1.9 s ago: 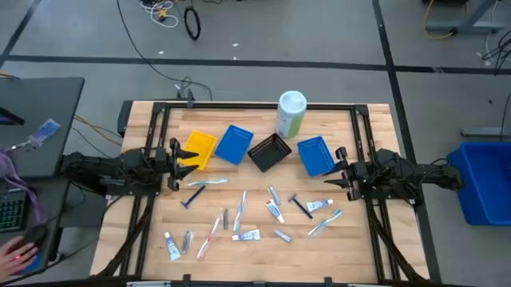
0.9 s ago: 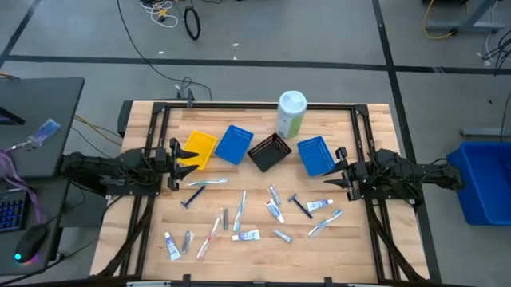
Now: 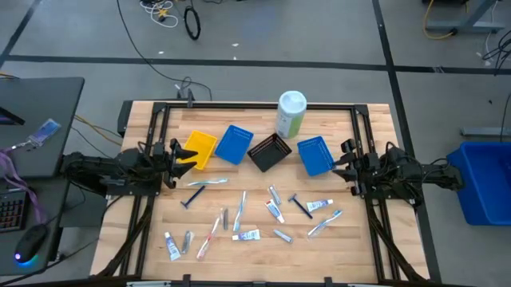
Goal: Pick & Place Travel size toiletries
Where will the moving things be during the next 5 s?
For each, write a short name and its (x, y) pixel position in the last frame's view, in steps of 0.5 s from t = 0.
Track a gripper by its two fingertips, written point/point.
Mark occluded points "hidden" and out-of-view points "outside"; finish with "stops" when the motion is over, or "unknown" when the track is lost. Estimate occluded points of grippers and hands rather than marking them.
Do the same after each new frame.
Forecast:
robot's left gripper: (198, 153)/(197, 162) (196, 147)/(196, 155) (206, 148)/(207, 158) (222, 163)/(224, 172) (200, 187)/(206, 195) (192, 191)/(198, 198) (195, 196)/(197, 198) (208, 189)/(209, 191) (205, 154)/(206, 155) (200, 144)/(202, 145) (199, 149)/(201, 150)
robot's right gripper: (331, 168)/(330, 163) (328, 160)/(326, 151) (306, 160)/(306, 150) (290, 171)/(290, 164) (291, 182)/(290, 176) (291, 178)/(290, 173) stops

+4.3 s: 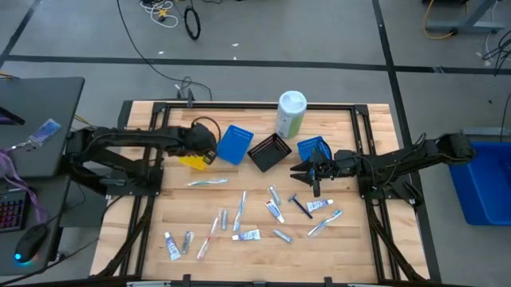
wrapped light blue toothbrush: (208, 183) (208, 183) (208, 183) (208, 183) (208, 183) (208, 183) (208, 183) (208, 183) (212, 183) (220, 178) (232, 154)
robot's left gripper: (201, 143)/(202, 144) (199, 148)/(201, 149) (199, 150)/(201, 151) (198, 149)/(202, 152) (210, 149)/(214, 153) (216, 174)/(218, 179) (217, 176)/(219, 184) (215, 180)/(217, 189) (217, 185)/(218, 188) (230, 179)/(230, 179) (248, 143)/(248, 144)

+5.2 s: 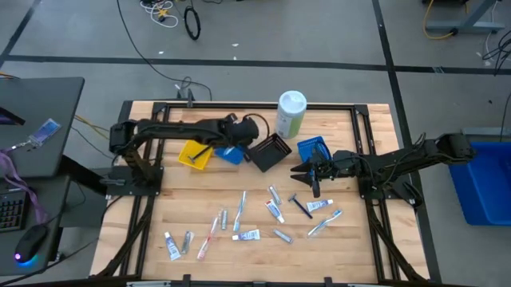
robot's left gripper: (249, 136)/(250, 137) (243, 138)/(245, 141) (239, 135)/(243, 140) (228, 135)/(231, 140) (230, 151)/(232, 156) stops
robot's right gripper: (291, 176)/(291, 171) (291, 177)/(291, 170) (291, 177)/(291, 171) (290, 177)/(291, 170) (285, 172)/(286, 165) (270, 190)/(273, 182) (271, 194)/(275, 185) (272, 193)/(276, 186) (271, 193)/(275, 187) (268, 193)/(268, 192) (262, 163)/(262, 162)

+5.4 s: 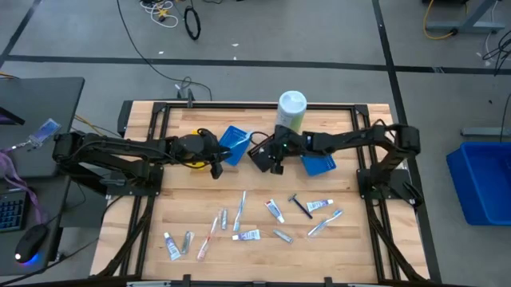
white and blue toothpaste tube: (275, 211) (275, 211) (275, 211) hidden hidden hidden hidden (278, 206) (287, 190) hidden hidden
robot's right gripper: (263, 153)/(263, 151) (263, 155)/(264, 150) (262, 182)/(263, 171) (271, 213)/(272, 201) (273, 221)/(276, 209) (273, 218)/(276, 206) (277, 216)/(279, 205) (279, 209)/(280, 206) (294, 177)/(296, 174) (322, 151)/(324, 149) (313, 151)/(315, 149)

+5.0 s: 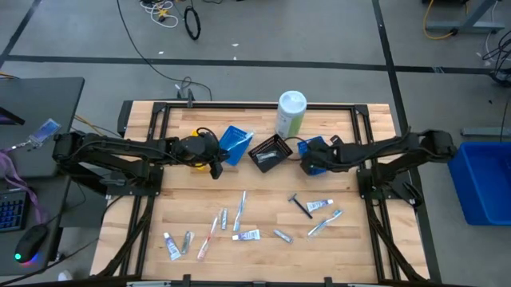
dark blue razor: (300, 206) (300, 206) (300, 206) (300, 206) (300, 206) hidden hidden hidden hidden (259, 159) (258, 158)
robot's left gripper: (228, 152)/(230, 156) (228, 152)/(230, 156) (228, 152)/(230, 156) (228, 152)/(230, 156) (227, 146)/(230, 149) (226, 144)/(229, 148) (226, 144)/(229, 148) (227, 144)/(229, 148) (240, 152)/(240, 157) (259, 161)/(259, 169) (265, 154)/(267, 164)
robot's right gripper: (313, 151)/(315, 149) (310, 154)/(314, 149) (289, 146)/(296, 138) (276, 155)/(279, 147) (298, 202)/(299, 195) (299, 204)/(302, 194) (298, 201)/(299, 197) (283, 187)/(284, 185) (259, 157)/(259, 155) stops

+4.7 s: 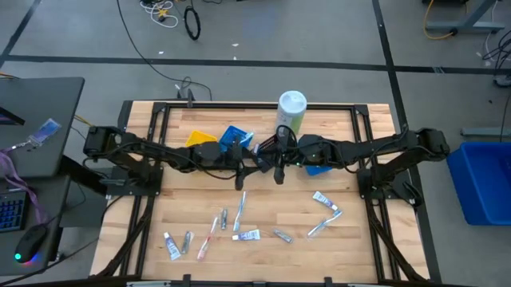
dark blue razor: (259, 159) (258, 157) (259, 158) hidden hidden hidden hidden (195, 150) stops
robot's left gripper: (263, 157)/(264, 167) (266, 154)/(267, 162) (266, 156)/(266, 158) (259, 158)/(260, 160) (222, 144)/(223, 146) (194, 152)/(196, 154) (192, 152)/(196, 155) (201, 147)/(206, 150) (232, 168)/(236, 172) (238, 189)/(241, 195) (239, 199)/(244, 206)
robot's right gripper: (258, 154)/(258, 152) (257, 153)/(257, 151) (257, 153)/(257, 150) (264, 162)/(266, 158) (268, 164)/(270, 160) (268, 164)/(270, 160) (268, 164)/(270, 160) (268, 164)/(270, 160) (268, 164)/(270, 160) (271, 169)/(272, 166) (281, 189)/(283, 186)

